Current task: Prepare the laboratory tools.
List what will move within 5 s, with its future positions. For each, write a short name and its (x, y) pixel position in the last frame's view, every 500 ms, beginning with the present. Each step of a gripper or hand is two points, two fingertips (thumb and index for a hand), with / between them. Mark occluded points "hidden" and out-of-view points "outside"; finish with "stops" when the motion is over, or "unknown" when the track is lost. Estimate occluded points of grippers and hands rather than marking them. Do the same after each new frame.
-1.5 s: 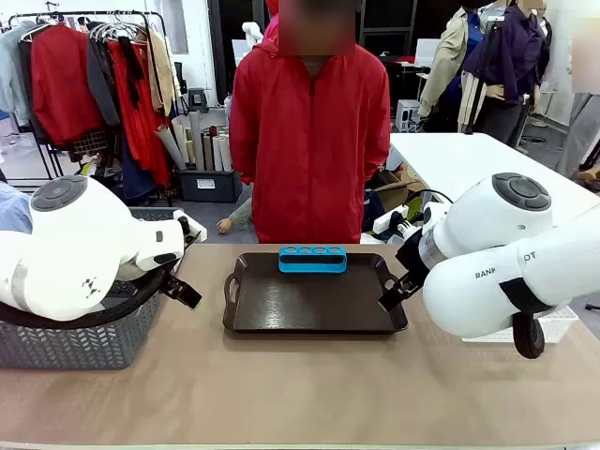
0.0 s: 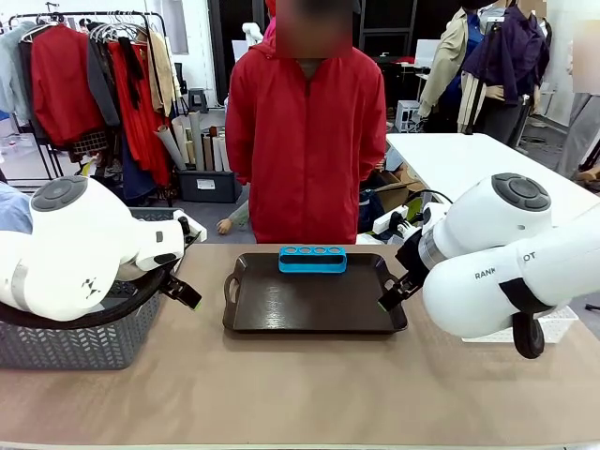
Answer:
robot's left gripper: (196, 307)/(166, 288) (196, 307)/(166, 288) (207, 306)/(179, 285) (212, 286)/(188, 261) (213, 291)/(189, 265) (214, 291)/(190, 266) (217, 308)/(197, 279) (203, 266)/(192, 238) (178, 202)/(166, 175) (184, 171)/(170, 143) (183, 171)/(170, 143)
robot's right gripper: (403, 278)/(374, 298) (403, 278)/(374, 298) (384, 289)/(355, 309) (383, 267)/(355, 286) (382, 269)/(354, 289) (383, 270)/(355, 289) (375, 269)/(348, 288) (379, 233)/(358, 249) (414, 178)/(396, 192) (436, 135)/(416, 148) (436, 136)/(416, 148)

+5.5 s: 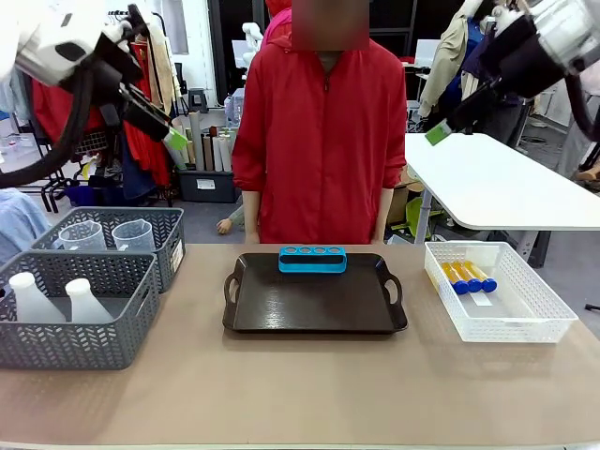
blue-capped test tube of yellow liquid: (480, 276) (480, 276) (480, 276) (480, 276) (480, 276) (480, 276) (483, 275) (474, 248) (398, 159) (351, 104) (332, 54)
hand on the right: (369, 261)/(373, 272) (371, 261)/(375, 272) (372, 261)/(376, 272) (377, 246)/(383, 257) (402, 230)/(410, 234) (467, 245)/(477, 248) (483, 274)/(498, 285) (476, 243)/(492, 245) (406, 147)/(409, 141) (356, 87)/(349, 91) (337, 34)/(330, 34)
robot's left gripper: (182, 148)/(168, 124) (181, 117)/(165, 99) (179, 113)/(164, 95) (180, 114)/(164, 96) (180, 114)/(164, 96) (175, 122)/(160, 104) (128, 169)/(110, 150) (99, 203)/(73, 186) (102, 209)/(74, 192) (97, 216)/(65, 200) (78, 266)/(37, 256)
robot's right gripper: (434, 123)/(416, 134) (455, 82)/(439, 90) (469, 75)/(454, 82) stops

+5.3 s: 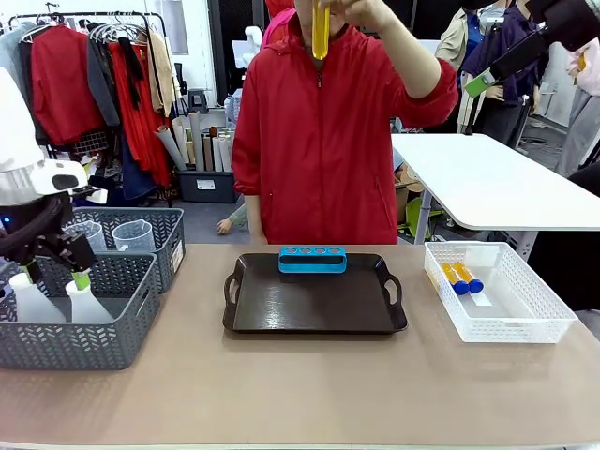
blue-capped test tube of yellow liquid: (321, 24) (315, 12) (316, 32) (327, 102) (339, 182) (337, 217) (335, 246) stops
translucent white conical flask: (90, 312) (90, 312) (89, 312) (88, 312) (87, 309) (88, 239) (98, 173) (132, 132) (132, 133) (193, 143) (264, 161)
hand on the right: (325, 2)/(318, 0) (322, 1)/(314, 0) (324, 25)/(316, 25) (334, 88)/(327, 87) (346, 164)/(340, 162) (342, 199)/(337, 202) (339, 226)/(339, 232) (343, 220)/(363, 228) (365, 219)/(377, 227) (420, 246)/(432, 256) (468, 277)/(483, 288)
hand on the left: (266, 260)/(262, 271) (264, 261)/(260, 272) (264, 261)/(259, 273) (264, 261)/(259, 272) (264, 261)/(260, 272) (262, 259)/(258, 270) (259, 258)/(254, 269) (252, 257)/(247, 269) (252, 259)/(247, 270) (262, 254)/(257, 265) (271, 248)/(266, 259)
robot's left gripper: (82, 287)/(40, 280) (97, 291)/(54, 288) (100, 293)/(58, 290) (90, 294)/(64, 291) (87, 292)/(69, 290) (73, 232)/(53, 229) (93, 141)/(75, 136) (126, 101)/(109, 94) (127, 102)/(110, 95) (173, 98)/(159, 91) (263, 130)/(252, 121)

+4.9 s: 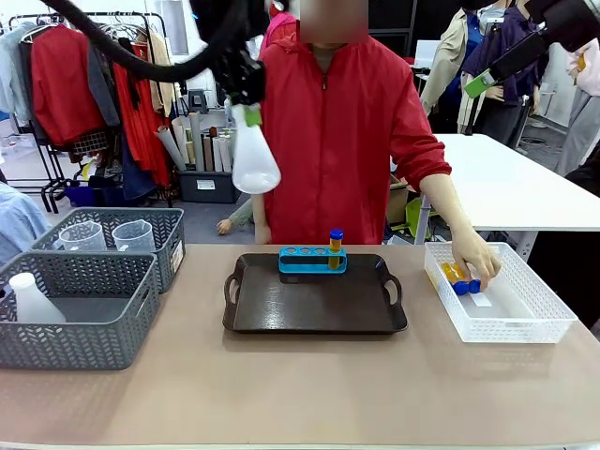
blue-capped test tube of yellow liquid: (468, 278) (474, 272) (469, 234) (427, 156) (373, 81) (350, 45) (335, 20) (323, 0) (322, 2) (320, 31) (316, 101)
translucent white conical flask: (253, 154) (298, 185) (320, 201) (326, 211) (335, 232) (338, 248) (340, 264) (341, 277) (339, 281) stops
hand on the right: (468, 276)/(483, 289) (472, 271)/(490, 277) (469, 223)/(484, 227) (434, 139)/(440, 142) (379, 64)/(375, 68) (357, 34)/(350, 36) (343, 15)/(335, 16) (332, 0)/(322, 0) (331, 0)/(321, 0) (328, 19)/(319, 21) (325, 79)/(317, 82)
robot's left gripper: (249, 120)/(237, 112) (305, 163)/(297, 153) (326, 181)/(318, 171) (327, 182)/(319, 172) (341, 212)/(335, 202) (348, 233)/(344, 224) (351, 249)/(347, 239) (349, 258)/(345, 249) (347, 264)/(342, 255) (347, 265)/(340, 250) (349, 250)/(339, 231)

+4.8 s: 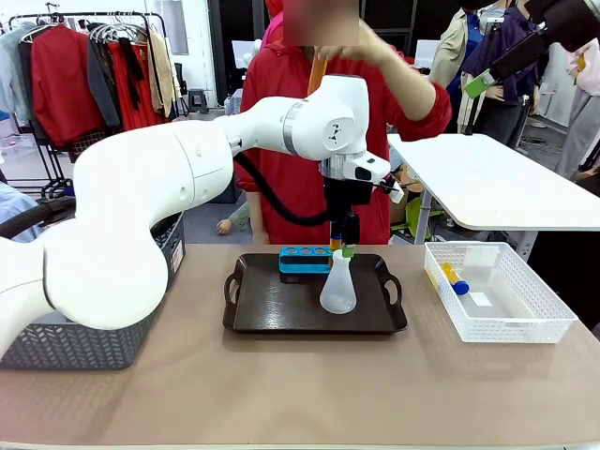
blue-capped test tube of yellow liquid: (318, 69) (316, 150) (321, 224) (321, 237) (321, 244) (321, 249) stops
blue-capped test tube of yellow liquid: (455, 278) (455, 278) (455, 278) (455, 278) (455, 278) (455, 278) (455, 278) (461, 274) (460, 247) (421, 188) (352, 115)
hand on the right: (327, 48)/(319, 53) (324, 127)/(317, 130) (326, 204)/(320, 208) (337, 213)/(337, 220) (356, 210)/(365, 219) (383, 217)/(400, 226) (444, 260)/(461, 267) (458, 274)/(476, 280) (456, 243)/(473, 245) (419, 174)/(430, 174) (357, 95)/(350, 89)
hand on the left: (268, 256)/(263, 267) (269, 253)/(264, 264) (269, 252)/(264, 263) (266, 254)/(261, 266) (260, 258)/(255, 269) (256, 259)/(252, 271) (263, 253)/(258, 265) (274, 247)/(269, 258) (277, 246)/(271, 257) (276, 250)/(271, 261) (275, 254)/(270, 265)
robot's left gripper: (348, 258)/(339, 239) (349, 245)/(339, 225) (349, 246)/(339, 227) (339, 222)/(329, 204) (314, 189)/(303, 172) (251, 181)/(235, 162) (210, 176)/(188, 159) (214, 176)/(191, 159) (187, 157)/(159, 144) (130, 153)/(94, 145) (88, 174)/(45, 171)

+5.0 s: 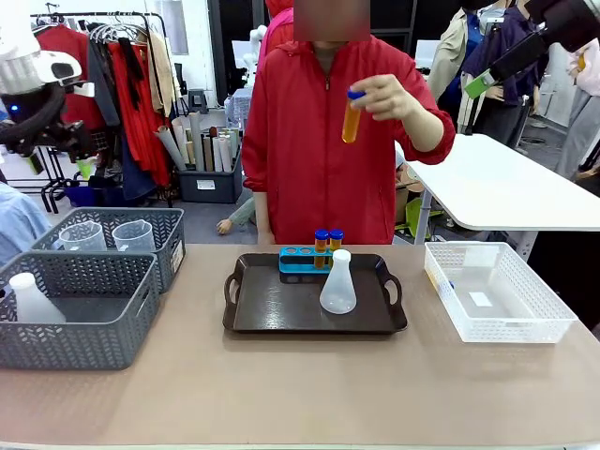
blue-capped test tube of yellow liquid: (352, 115) (335, 67) (323, 32) (314, 7) (314, 5) (314, 3) (312, 96) (305, 200) (305, 237) (305, 249) (305, 249)
hand on the right: (357, 95)/(350, 89) (340, 45)/(332, 53) (332, 8)/(322, 4) (322, 0)/(313, 0) (322, 0)/(313, 0) (322, 0)/(313, 0) (318, 73)/(310, 74) (309, 184)/(303, 183) (305, 218)/(304, 224) (311, 216)/(326, 221) (359, 196)/(377, 203)
hand on the left: (275, 254)/(270, 265) (272, 257)/(267, 268) (270, 259)/(265, 270) (267, 260)/(262, 271) (267, 259)/(262, 270) (266, 258)/(262, 269) (265, 256)/(260, 267) (260, 255)/(255, 266) (253, 253)/(248, 265) (250, 255)/(246, 266) (250, 260)/(246, 271)
robot's left gripper: (88, 174)/(45, 171) (84, 177)/(41, 173) (77, 179)/(32, 176) (76, 198)/(34, 195) (82, 221)/(43, 220) (90, 237)/(52, 237) (90, 243)/(53, 243) (91, 242)/(54, 243) (95, 248)/(59, 248) (86, 251)/(66, 251) (76, 247)/(70, 247)

